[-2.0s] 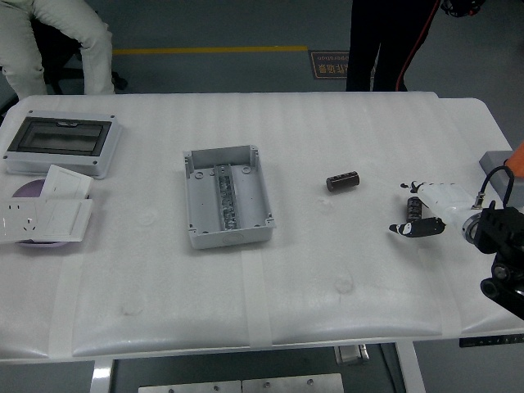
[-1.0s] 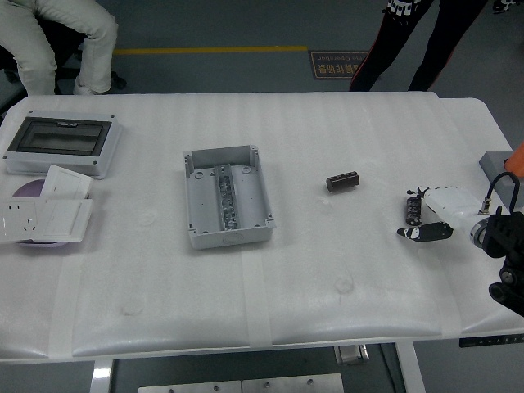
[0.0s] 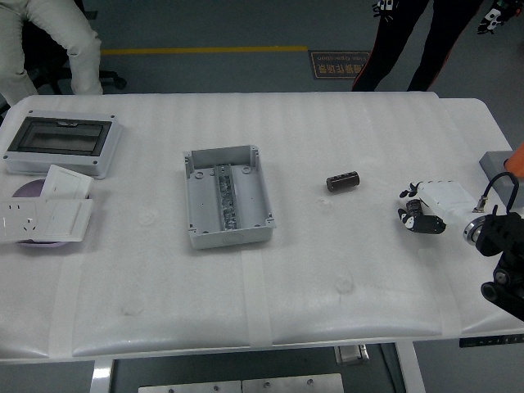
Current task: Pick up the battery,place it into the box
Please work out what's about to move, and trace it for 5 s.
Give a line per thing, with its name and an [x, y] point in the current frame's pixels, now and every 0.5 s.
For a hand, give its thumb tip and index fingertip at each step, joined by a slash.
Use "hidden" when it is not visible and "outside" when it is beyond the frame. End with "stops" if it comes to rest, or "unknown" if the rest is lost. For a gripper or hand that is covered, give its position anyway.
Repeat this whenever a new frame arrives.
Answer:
black cylindrical battery: [415, 214] [415, 214] [415, 214] [415, 214] [415, 214] [418, 210] [410, 208] [359, 147] [279, 149] [236, 175] [237, 195]
white five-fingered robot hand: [400, 210]/[400, 196] [404, 205]/[404, 192] [397, 223]/[403, 183] [413, 239]/[416, 184] [402, 239]/[400, 183] [420, 224]/[408, 195] [413, 220]/[399, 193] [359, 161]/[351, 128] [278, 165]/[276, 128] [238, 193]/[232, 155] [242, 211]/[233, 171]
gloved human hand on the left: [398, 7]/[390, 20] [365, 11]/[357, 25] [334, 9]/[327, 20] [313, 16]/[309, 24] [261, 44]/[256, 56] [189, 66]/[183, 77] [220, 77]/[213, 88] [205, 40]/[201, 57] [220, 18]/[213, 28] outside outside
gloved human hand on the right: [484, 19]/[478, 32] [449, 23]/[443, 38] [418, 33]/[422, 47] [373, 64]/[375, 76] [343, 77]/[347, 91] [327, 54]/[327, 67] [319, 57]/[318, 71] [318, 49]/[318, 66] [327, 14]/[329, 21] [317, 7]/[322, 13] [309, 7]/[314, 13]

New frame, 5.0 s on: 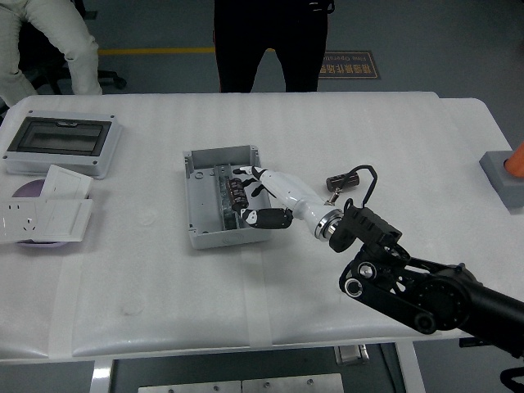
black cylindrical battery: [237, 195] [232, 208] [230, 214] stops
white five-fingered robot hand: [242, 211]/[233, 171] [292, 177]/[305, 129] [328, 184]/[348, 138] [322, 190]/[344, 146] [320, 184]/[349, 146] [315, 184]/[347, 147] [315, 186]/[347, 150] [317, 185]/[348, 154] [321, 182]/[346, 159] [321, 178]/[338, 160] [318, 174]/[332, 154]
gloved human hand on the right: [309, 7]/[314, 13] [314, 8]/[319, 15] [324, 10]/[328, 18] [327, 11]/[331, 19] [321, 11]/[326, 20] stops

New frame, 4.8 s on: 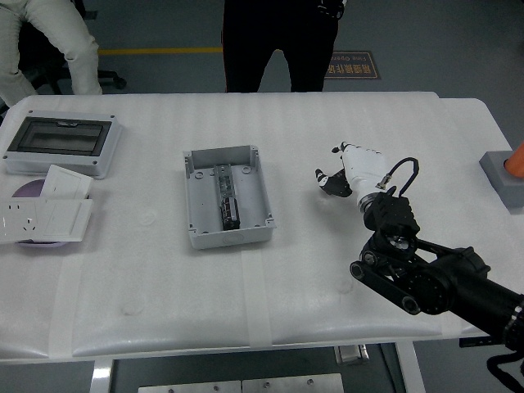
black cylindrical battery: [340, 183] [337, 183] [336, 183] [336, 183] [336, 183] [337, 180] [333, 173] [292, 156] [224, 177] [204, 208] [209, 214]
white five-fingered robot hand: [318, 170]/[332, 151] [318, 178]/[332, 159] [307, 190]/[334, 152] [310, 190]/[340, 149] [309, 194]/[339, 153] [320, 191]/[341, 153] [320, 183]/[336, 147] [282, 171]/[291, 131] [217, 196]/[212, 151] [214, 212]/[203, 154] [256, 161]/[261, 103]
gloved human hand on the right: [318, 11]/[323, 19] [318, 12]/[322, 20] [318, 12]/[322, 20] [318, 12]/[322, 20] [318, 12]/[322, 20] [317, 12]/[321, 20] [317, 12]/[321, 20] [317, 12]/[321, 20] [320, 12]/[324, 20] [322, 12]/[326, 20] [328, 12]/[334, 22]

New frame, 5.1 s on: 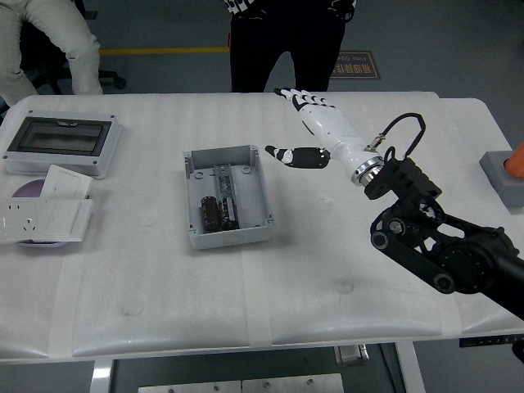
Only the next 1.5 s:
white five-fingered robot hand: [266, 148]/[275, 91] [373, 99]/[405, 65] [399, 111]/[430, 84] [431, 111]/[459, 93]
gloved human hand on the left: [264, 11]/[250, 20] [264, 72]/[240, 102] [249, 187]/[222, 212] [244, 217]/[227, 228]
gloved human hand on the right: [330, 12]/[336, 22] [344, 16]/[350, 25] [335, 16]/[340, 24] [320, 16]/[323, 23]

